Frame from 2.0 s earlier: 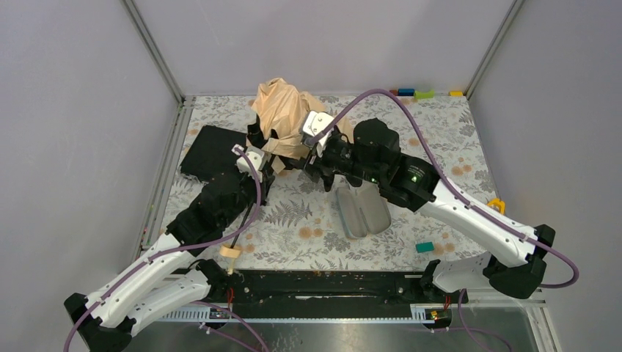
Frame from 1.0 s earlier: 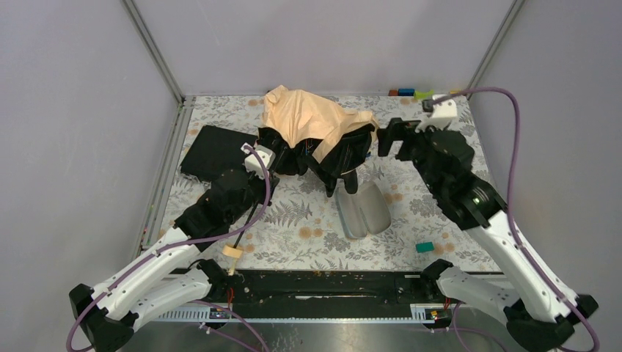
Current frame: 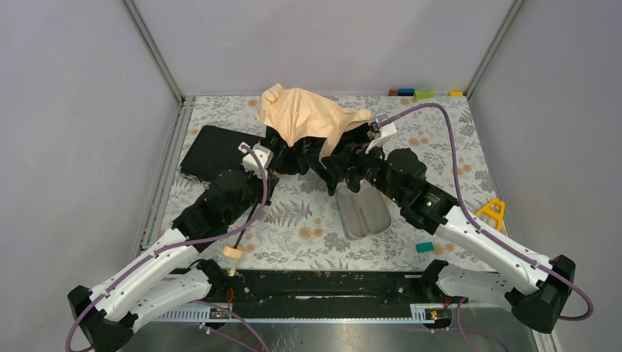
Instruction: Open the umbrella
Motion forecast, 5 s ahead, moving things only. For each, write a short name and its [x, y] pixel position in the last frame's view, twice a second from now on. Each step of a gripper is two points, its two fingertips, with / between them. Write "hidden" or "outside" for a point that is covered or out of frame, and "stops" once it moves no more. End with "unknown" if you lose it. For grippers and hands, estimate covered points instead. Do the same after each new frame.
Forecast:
beige umbrella with black lining: [310, 137] [310, 136] [311, 137] [313, 137] [315, 134] [308, 127] [295, 122] [296, 123] [296, 123] [294, 132] [292, 142]
robot's left gripper: [275, 176]/[277, 177] [275, 176]/[277, 177] [275, 176]/[278, 177] [275, 176]/[278, 177] [282, 175]/[284, 175] [286, 175]/[287, 175] [284, 179]/[286, 179] [288, 178]/[289, 178] [290, 176]/[291, 176] [290, 184]/[291, 184] [292, 192]/[293, 191]
robot's right gripper: [322, 159]/[341, 152] [322, 134]/[322, 134] [367, 83]/[377, 81] [400, 97]/[433, 102] [334, 168]/[352, 160] [291, 182]/[308, 175] [276, 166]/[291, 159] [271, 142]/[283, 140] [272, 142]/[285, 141] [284, 127]/[297, 128] [304, 130]/[313, 130]

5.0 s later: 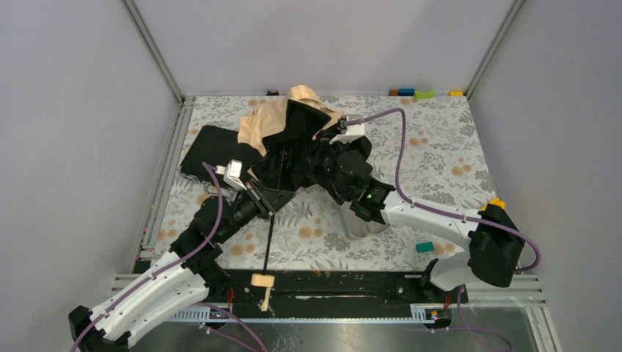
beige umbrella with black lining: [292, 143] [294, 142] [286, 136] [282, 133] [279, 130] [279, 130] [282, 131] [284, 132] [287, 132] [287, 133] [312, 118]
robot's left gripper: [292, 192]/[293, 191] [293, 184]/[294, 184] [291, 176]/[292, 175] [289, 176]/[290, 176] [287, 174]/[287, 173] [286, 172]/[287, 172] [288, 177]/[289, 176] [291, 178]/[291, 178] [292, 179]/[292, 178] [293, 184]/[295, 184] [301, 207]/[305, 211]
robot's right gripper: [306, 132]/[316, 132] [312, 168]/[333, 166] [299, 183]/[315, 179] [272, 159]/[285, 156] [269, 147]/[280, 147] [266, 146]/[281, 144] [280, 139]/[292, 139] [273, 145]/[286, 142] [271, 144]/[281, 143] [274, 143]/[278, 143] [295, 129]/[300, 129]

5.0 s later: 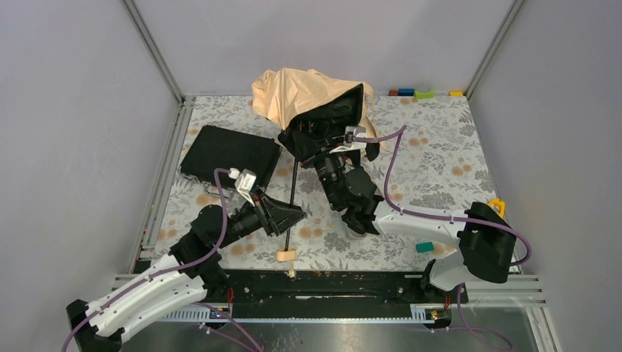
beige umbrella with black lining: [314, 117] [324, 116] [333, 115] [330, 113] [322, 107] [312, 93] [297, 80] [281, 85] [276, 81] [285, 88] [330, 107]
robot's left gripper: [302, 208]/[306, 212] [313, 214]/[316, 217] [312, 216]/[313, 217] [308, 222]/[309, 222] [303, 214]/[303, 215] [301, 209]/[301, 209] [304, 204]/[304, 204] [306, 203]/[307, 204] [306, 203]/[307, 203] [307, 211]/[308, 212] [325, 217]/[326, 217]
robot's right gripper: [296, 129]/[301, 129] [305, 127]/[310, 128] [315, 125]/[320, 126] [311, 129]/[316, 130] [294, 114]/[300, 114] [282, 107]/[289, 106] [279, 75]/[288, 73] [276, 68]/[285, 66] [270, 64]/[279, 62] [279, 83]/[287, 81] [331, 91]/[341, 91]

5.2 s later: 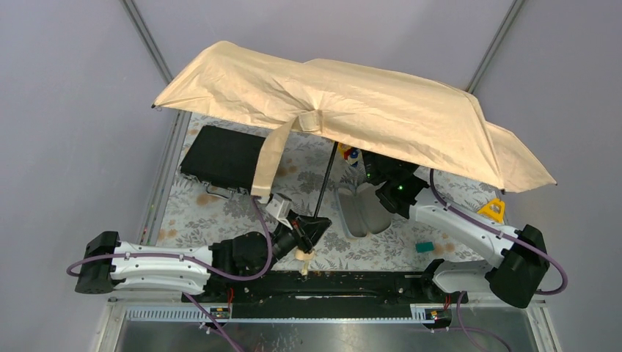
beige umbrella with black lining: [352, 117] [356, 114] [364, 135] [392, 137] [418, 121] [425, 118] [424, 119] [420, 126] [425, 116] [429, 124] [424, 135]
robot's left gripper: [329, 219]/[330, 220] [330, 218]/[331, 219] [332, 218]/[333, 218] [309, 197]/[332, 219] [227, 148]/[263, 163] [216, 124]/[247, 136] [231, 124]/[237, 126] [225, 139]/[225, 139] [221, 154]/[237, 160] [216, 157]/[250, 171] [217, 162]/[251, 173]
robot's right gripper: [342, 94]/[359, 96] [340, 110]/[365, 112] [329, 144]/[346, 144] [350, 138]/[352, 138] [379, 121]/[381, 121] [368, 142]/[370, 142] [366, 144]/[368, 144] [379, 133]/[381, 133] [376, 118]/[378, 118] [387, 102]/[389, 102] [408, 112]/[411, 113]

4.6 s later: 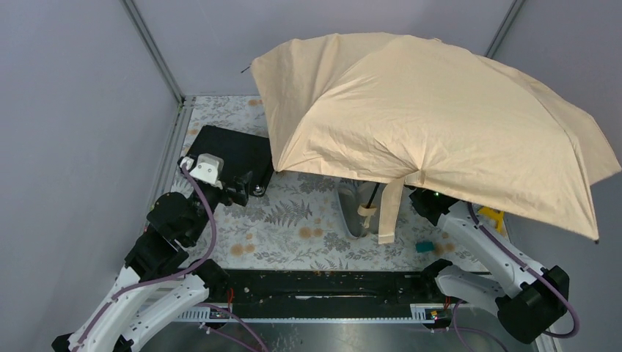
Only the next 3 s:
beige umbrella with black lining: [431, 126] [421, 139] [395, 142] [394, 145] [397, 147] [398, 149] [410, 155]
robot's left gripper: [217, 158]/[251, 171] [218, 163]/[252, 173] [220, 165]/[253, 175] [220, 165]/[253, 175] [216, 169]/[249, 176] [191, 189]/[225, 187] [192, 198]/[224, 194]
robot's right gripper: [398, 106]/[400, 107] [401, 112]/[403, 114] [388, 119]/[394, 124] [375, 130]/[399, 148] [347, 180]/[377, 184] [343, 211]/[374, 205] [363, 214]/[393, 205]

